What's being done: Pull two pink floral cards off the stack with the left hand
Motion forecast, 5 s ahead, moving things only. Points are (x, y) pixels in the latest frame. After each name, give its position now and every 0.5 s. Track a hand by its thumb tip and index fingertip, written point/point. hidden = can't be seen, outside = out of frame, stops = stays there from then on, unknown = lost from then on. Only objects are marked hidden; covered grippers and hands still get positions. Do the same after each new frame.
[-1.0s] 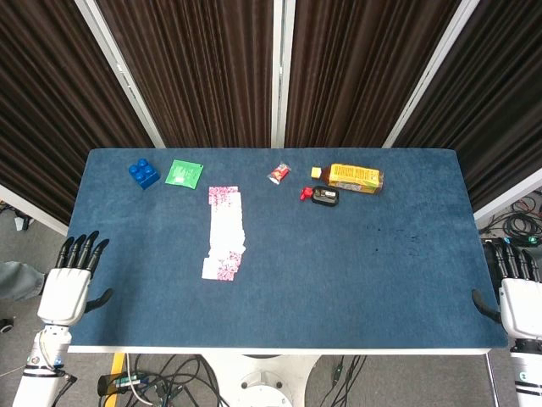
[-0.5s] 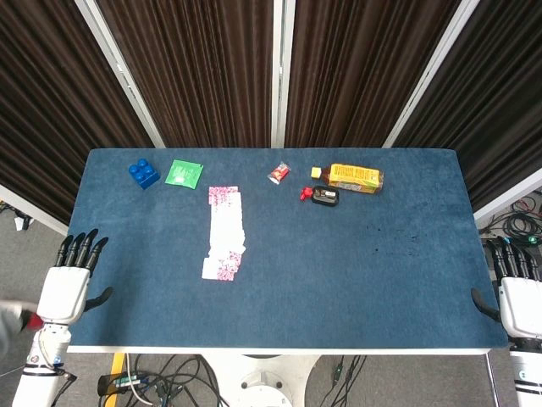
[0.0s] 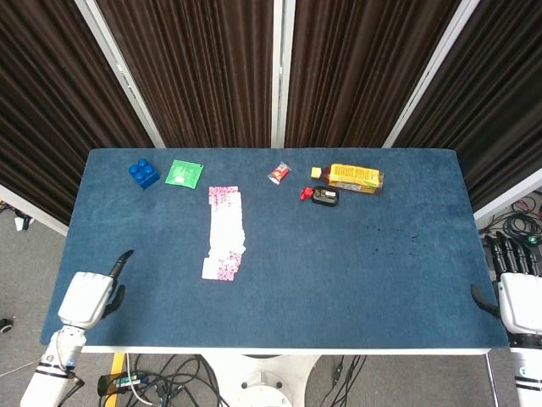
pink floral card: (218, 270) (218, 270) (218, 270) (218, 270) (207, 265) (179, 256) (161, 248) stops
pink floral card: (224, 259) (224, 259) (224, 259) (224, 259) (224, 259) (224, 259) (224, 259) (224, 259) (224, 259) (224, 264) (223, 271)
left robot hand: (124, 286)/(133, 251) (167, 294)/(181, 265) (194, 294)/(213, 272) (204, 290)/(221, 269) (194, 287)/(210, 266) (167, 281)/(182, 257) (158, 273)/(170, 248) (190, 282)/(207, 256) (201, 282)/(217, 259) (201, 289)/(217, 267) (199, 297)/(215, 275)
right robot hand: (472, 285)/(486, 236) (475, 284)/(489, 235) (478, 284)/(492, 235) (484, 284)/(498, 236) (485, 284)/(500, 236) (478, 284)/(491, 235) (474, 283)/(488, 234) (475, 283)/(489, 234) (480, 283)/(494, 235) stops

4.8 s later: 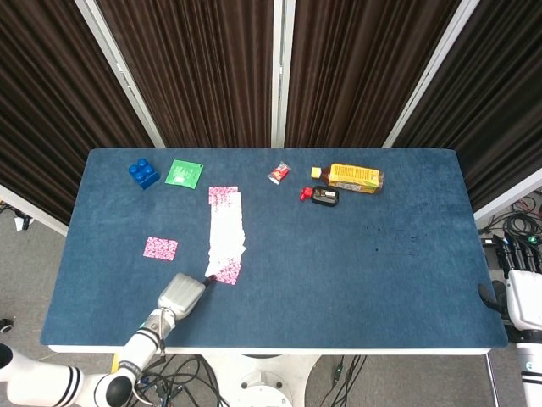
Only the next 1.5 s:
pink floral card: (223, 271) (223, 271) (221, 272) (205, 280)
left robot hand: (198, 298)/(215, 277) (199, 294)/(216, 271) (201, 293)/(217, 271) (186, 299)/(201, 278)

